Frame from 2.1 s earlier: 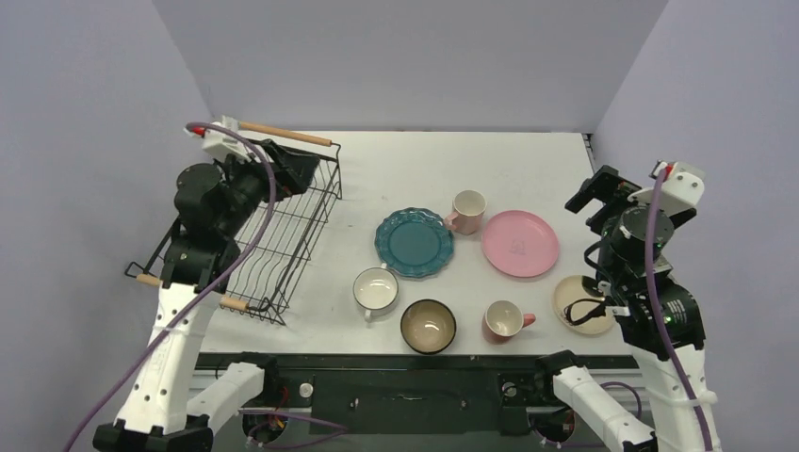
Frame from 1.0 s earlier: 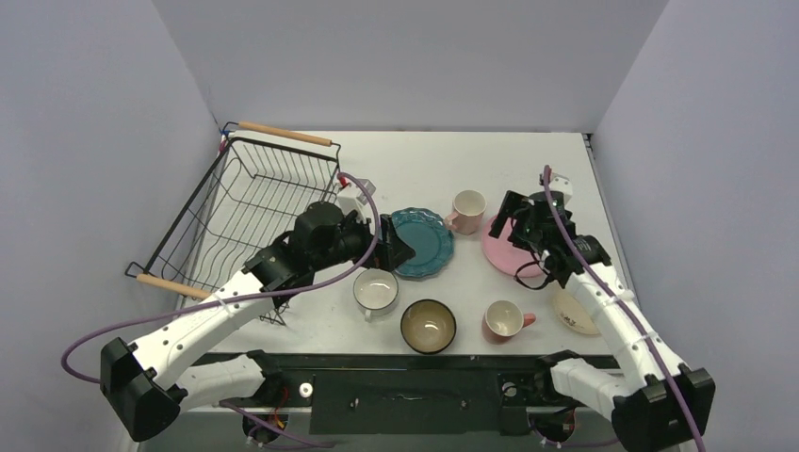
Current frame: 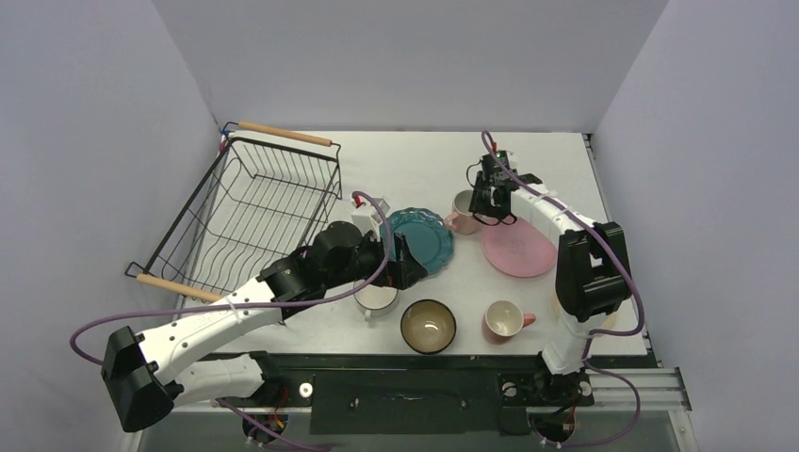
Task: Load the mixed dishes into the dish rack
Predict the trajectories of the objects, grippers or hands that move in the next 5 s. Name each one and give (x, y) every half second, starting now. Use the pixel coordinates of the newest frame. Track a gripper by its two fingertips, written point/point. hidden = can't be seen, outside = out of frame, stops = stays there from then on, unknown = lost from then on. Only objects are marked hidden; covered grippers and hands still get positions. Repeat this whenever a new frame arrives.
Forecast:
pale pink mug: (467, 212) (468, 213) (475, 212) (480, 212) (456, 224) (430, 229) (421, 235) (418, 240) (415, 243) stops
robot's left gripper: (397, 265)/(426, 271) (395, 263)/(426, 269) (388, 259)/(419, 264) (391, 255)/(419, 258) (389, 243)/(400, 232) (401, 245)/(395, 225) (420, 251)/(411, 231) (415, 248)/(409, 231) (413, 246)/(409, 230) (413, 246)/(410, 232) (410, 240)/(408, 227)
robot's right gripper: (474, 210)/(484, 213) (478, 214)/(480, 215) (488, 208)/(490, 209) (496, 215)/(498, 216) (465, 216)/(467, 216) (437, 218)/(438, 217) (418, 226)/(419, 225) stops

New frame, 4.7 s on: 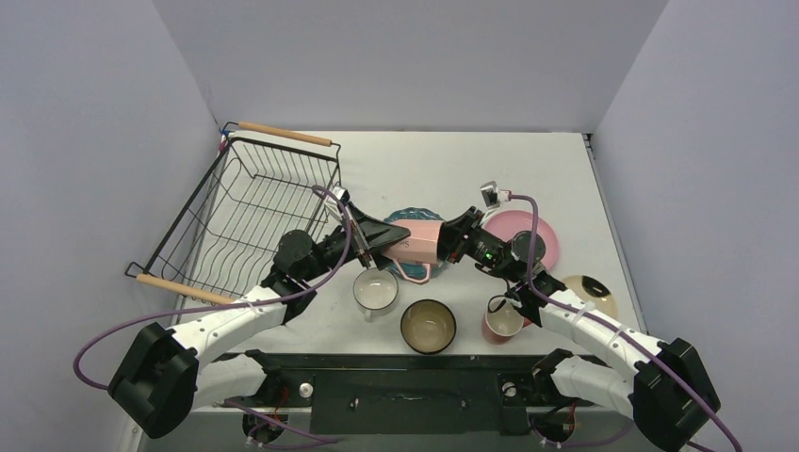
pale pink mug: (413, 243) (410, 237) (379, 222) (348, 207) (314, 190) (287, 179) (300, 203) (304, 204) (308, 203) stops
robot's left gripper: (412, 245)/(410, 231) (405, 236)/(405, 224) (393, 227)/(401, 217) (358, 210)/(380, 206) (284, 184)/(320, 183) (255, 160)/(288, 164) (283, 185)/(312, 190) (288, 188)/(315, 192) (292, 189)/(319, 191) (294, 180)/(327, 180) (288, 165)/(322, 159)
robot's right gripper: (414, 232)/(415, 232) (412, 227)/(414, 224) (415, 228)/(427, 221) (443, 223)/(463, 215) (450, 228)/(470, 222) (464, 237)/(484, 233) (476, 241)/(500, 239) (476, 240)/(501, 239) (476, 238)/(499, 236) (467, 237)/(490, 236) (455, 243)/(479, 242)

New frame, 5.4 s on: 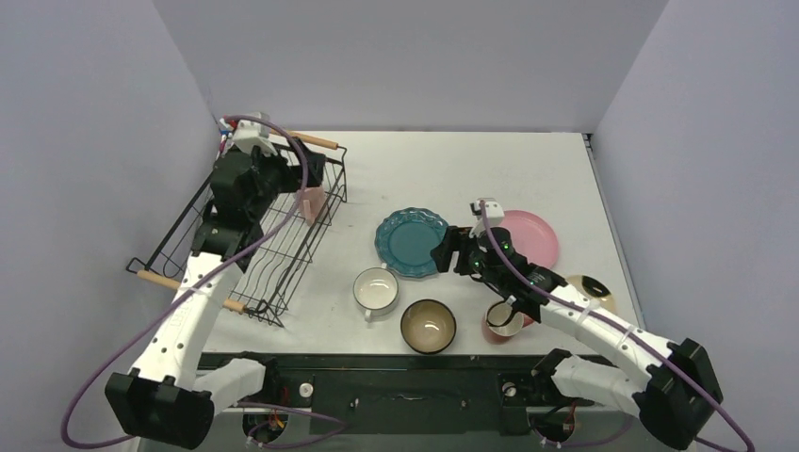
white two-handled cup: (376, 290) (376, 290) (376, 290) (376, 290) (376, 290) (374, 290) (371, 290) (365, 288) (359, 282) (375, 253) (391, 224)
robot's left gripper: (289, 159)/(324, 156) (319, 185)/(357, 200) (323, 185)/(361, 200) (296, 182)/(338, 189) (294, 183)/(337, 190) (294, 183)/(336, 189) (292, 183)/(334, 188) (312, 186)/(352, 194) (315, 201)/(346, 203) (359, 270)/(373, 262) (392, 271)/(393, 261)
robot's right gripper: (432, 252)/(455, 250) (431, 245)/(451, 249) (429, 253)/(447, 257) (385, 273)/(401, 271) (389, 283)/(399, 281) (390, 287)/(396, 286) (387, 287)/(390, 286) (383, 287)/(385, 286) (375, 278)/(376, 278) (388, 253)/(389, 253) (403, 211)/(404, 211)

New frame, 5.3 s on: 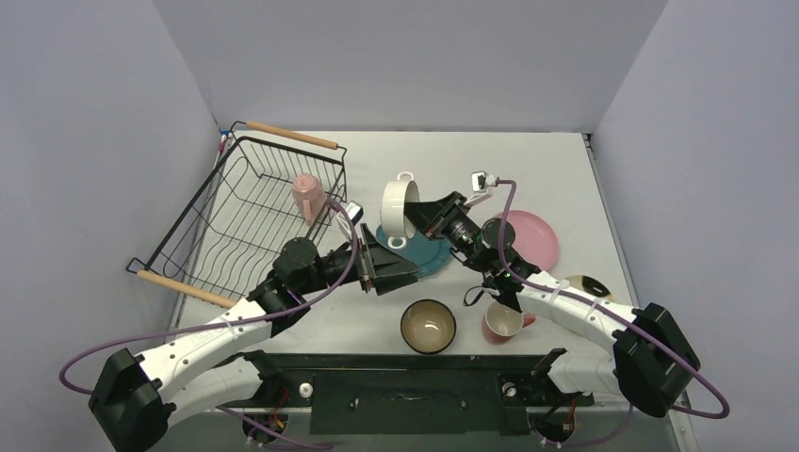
white two-handled cup: (399, 209) (405, 211) (407, 210) (401, 210) (395, 209) (388, 210) (362, 195) (304, 164) (263, 171) (257, 181) (251, 193)
robot's left gripper: (416, 276)/(419, 266) (406, 246)/(407, 243) (410, 245)/(410, 243) (406, 247)/(406, 247) (396, 244)/(396, 243) (391, 245)/(391, 244) (367, 230)/(367, 229) (314, 196)/(315, 196) (270, 195)/(272, 195) (266, 204)/(268, 204) (253, 223)/(255, 223)
robot's right gripper: (401, 204)/(402, 204) (405, 205)/(405, 205) (405, 201)/(406, 201) (400, 201)/(400, 201) (393, 209)/(398, 205) (388, 205)/(398, 198) (380, 189)/(393, 185) (411, 196)/(429, 193) (446, 213)/(466, 211) (461, 215)/(481, 214) (460, 219)/(480, 217)

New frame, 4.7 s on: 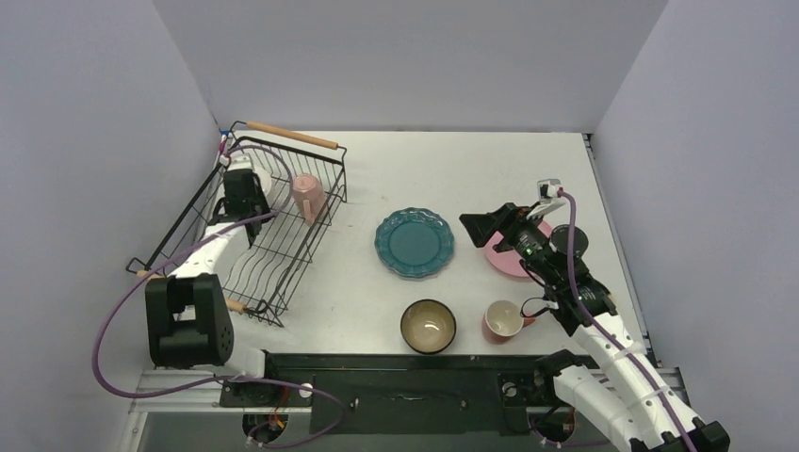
robot's left gripper: (259, 210)/(260, 209) (257, 226)/(259, 226) (256, 208)/(258, 208) (244, 206)/(263, 205) (232, 187)/(262, 179) (277, 181)/(305, 176) (270, 172)/(305, 162) (325, 187)/(363, 204) (310, 187)/(350, 202) stops
robot's right gripper: (463, 215)/(484, 214) (453, 225)/(473, 221) (455, 224)/(475, 219) (456, 226)/(476, 222) (452, 236)/(473, 234) (453, 237)/(473, 235) (438, 261)/(458, 260) (456, 283)/(484, 287) (491, 278)/(510, 299) (494, 294)/(504, 310) (496, 302)/(497, 303)

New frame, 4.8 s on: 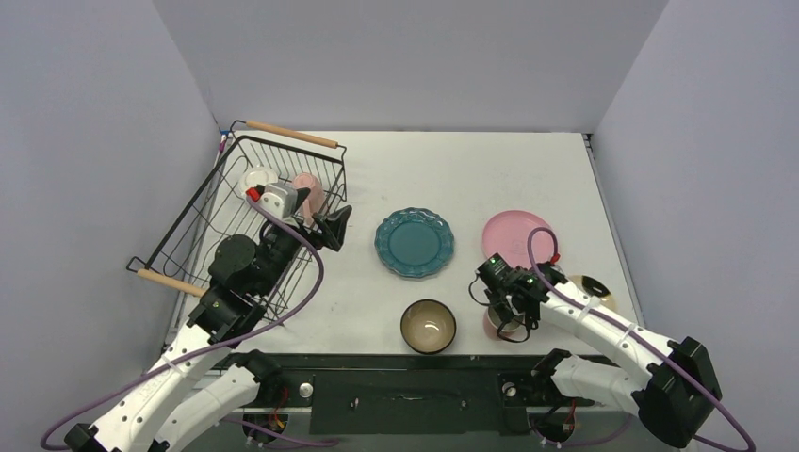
salmon pink mug: (504, 320) (495, 285) (465, 248) (424, 238) (424, 239) (429, 242) (431, 246) (429, 250) (394, 218) (294, 177) (267, 197)
robot's left gripper: (310, 189)/(349, 204) (325, 193)/(360, 206) (361, 207)/(389, 225) (392, 220)/(405, 229) (412, 237)/(418, 245) (420, 237)/(427, 242) (427, 239)/(433, 244) (423, 245)/(431, 253) (386, 212)/(401, 220) (259, 177)/(294, 172) (238, 189)/(269, 184)
robot's right gripper: (493, 299)/(496, 305) (498, 293)/(498, 294) (462, 245)/(462, 245) (428, 239)/(427, 239) (432, 240)/(432, 240) (433, 244)/(433, 244) (437, 247)/(437, 247) (449, 250)/(443, 245) (445, 252)/(447, 250) (452, 257)/(459, 254) (462, 262)/(472, 259)

